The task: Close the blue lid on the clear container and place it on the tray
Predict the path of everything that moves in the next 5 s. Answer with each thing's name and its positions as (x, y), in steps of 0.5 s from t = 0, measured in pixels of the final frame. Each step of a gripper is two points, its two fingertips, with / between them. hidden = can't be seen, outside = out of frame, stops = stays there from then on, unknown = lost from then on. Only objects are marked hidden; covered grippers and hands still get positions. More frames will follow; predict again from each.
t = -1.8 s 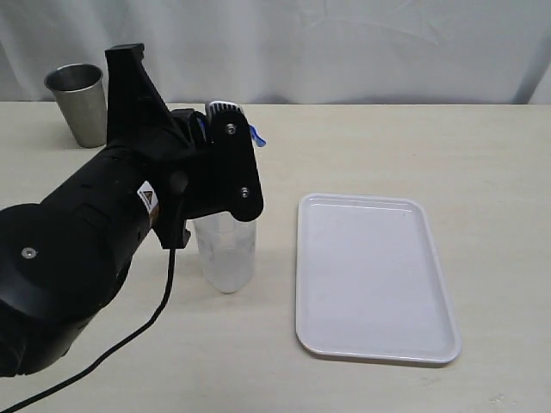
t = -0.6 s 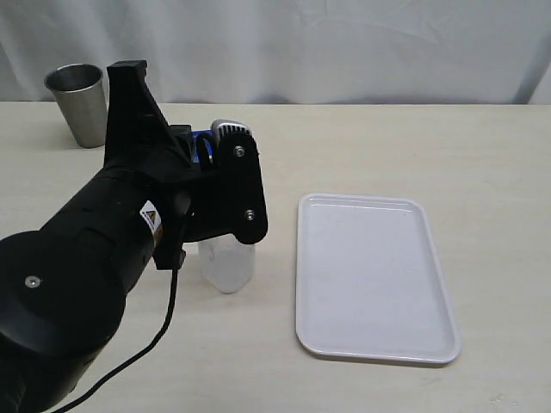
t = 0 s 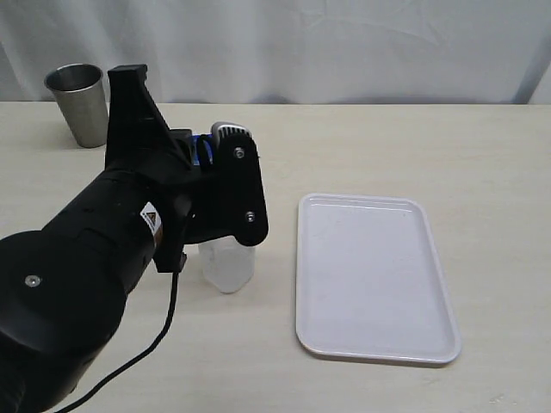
blue lid: (207, 148) (226, 144) (225, 158) (222, 171) (220, 181) stops
robot's left gripper: (181, 137)/(182, 145) (199, 132)/(201, 140) (201, 160)/(202, 168) (193, 186)/(193, 194) (199, 208)/(199, 216) (203, 219)/(204, 227) (198, 200)/(202, 226) (199, 187)/(209, 233) (186, 190)/(200, 239) (158, 198)/(177, 230) (104, 103)/(108, 105)

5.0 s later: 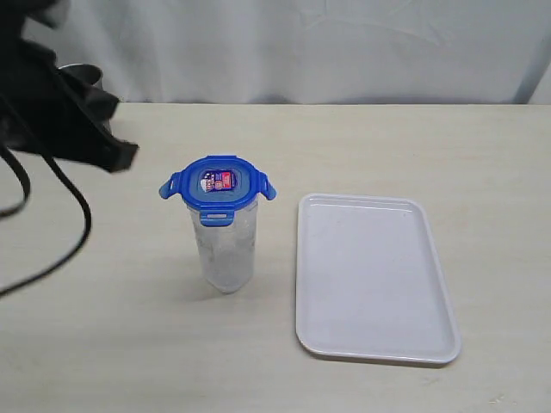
robot's left gripper: (104, 103)/(108, 105) (117, 140)/(118, 141) (165, 188)/(166, 191) (150, 145)/(152, 148) (159, 138)/(160, 140) (171, 163)/(172, 165) (173, 184)/(175, 186) (170, 192)/(171, 194) (157, 155)/(159, 157) (154, 142)/(156, 145) (154, 142)/(156, 144)
robot's right gripper: outside outside outside outside outside outside outside outside outside outside (494, 129)/(498, 128)

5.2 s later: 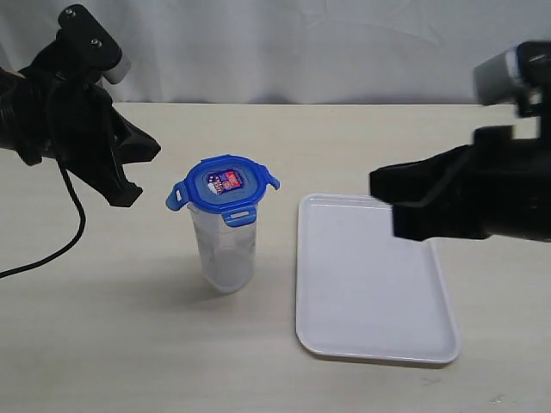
robot's left gripper: (155, 147)/(157, 150) (156, 148)/(157, 151) (156, 149)/(157, 152) (156, 150)/(158, 152) (160, 161)/(161, 164) (161, 165)/(163, 167) (164, 175)/(166, 177) (167, 182)/(168, 185) (169, 188)/(171, 190) (174, 193)/(175, 195) (161, 190)/(163, 192)
robot's right gripper: (364, 187)/(368, 186) (288, 193)/(290, 192) (281, 179)/(284, 179) (270, 179)/(272, 178) (257, 180)/(259, 179) (277, 217)/(280, 216) (276, 195)/(279, 194) (267, 190)/(269, 189) (274, 181)/(276, 180) (282, 170)/(285, 169) (278, 171)/(281, 170)

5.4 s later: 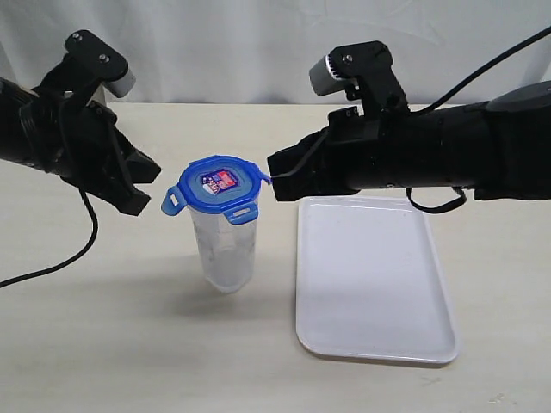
robot's left gripper: (156, 170)/(158, 172) (161, 187)/(163, 189) (164, 192)/(166, 194) (165, 197)/(167, 199) (156, 173)/(158, 175) (168, 181)/(170, 183) (172, 195)/(173, 197) (149, 160)/(151, 162) (148, 158)/(150, 160) (148, 158)/(150, 160) (152, 150)/(154, 152)
robot's right gripper: (269, 167)/(272, 166) (267, 182)/(270, 180) (267, 182)/(270, 180) (267, 182)/(270, 180) (267, 182)/(270, 180) (270, 179)/(273, 178) (277, 175)/(280, 173) (252, 158)/(254, 156) (225, 169)/(229, 167) (218, 178)/(221, 176) (218, 177)/(221, 175)

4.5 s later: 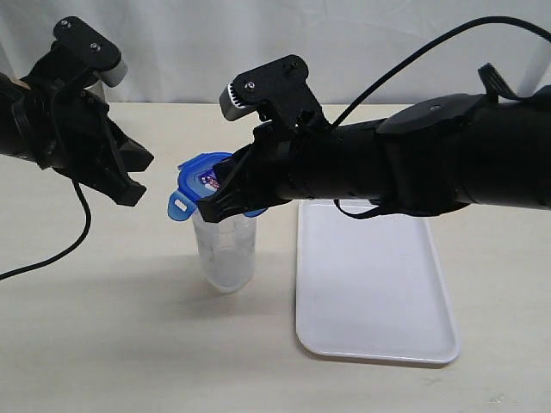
robot's left gripper: (148, 158)/(150, 160) (152, 150)/(154, 152) (152, 150)/(155, 151) (136, 163)/(138, 165) (111, 199)/(113, 201) (48, 118)/(52, 120) (99, 214)/(102, 216) (165, 258)/(170, 262) (168, 233)/(220, 283) (192, 222)/(240, 271) (203, 205)/(249, 256)
robot's right gripper: (218, 178)/(221, 176) (218, 177)/(221, 175) (219, 179)/(222, 177) (218, 179)/(222, 178) (218, 179)/(222, 178) (219, 179)/(222, 178) (220, 179)/(223, 177) (219, 179)/(222, 177) (216, 181)/(219, 179) (211, 185)/(214, 183) (209, 187)/(212, 185)

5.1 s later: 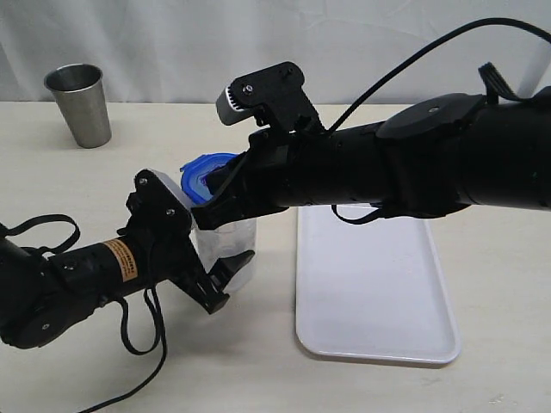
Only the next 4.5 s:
blue lid: (220, 182) (221, 182) (225, 183) (226, 186) (207, 180) (187, 166) (191, 173) (191, 175) (190, 178) (187, 183)
clear plastic container: (225, 236) (224, 233) (223, 231) (221, 230) (213, 225) (205, 217) (202, 222) (199, 224) (197, 225) (192, 230)
robot's left gripper: (205, 204)/(251, 255) (211, 194)/(257, 244) (214, 200)/(252, 242) (216, 203)/(252, 247) (207, 184)/(231, 234) (220, 187)/(227, 243) (210, 193)/(222, 244) (208, 196)/(220, 246) (208, 198)/(219, 248) (204, 204)/(214, 253)
robot's right gripper: (209, 187)/(212, 185) (209, 187)/(212, 186) (209, 188)/(212, 186) (216, 166)/(219, 165) (271, 82)/(297, 77) (327, 94)/(349, 98) (241, 128)/(262, 133) (216, 159)/(249, 159) (207, 173)/(237, 174) (197, 186)/(226, 189)

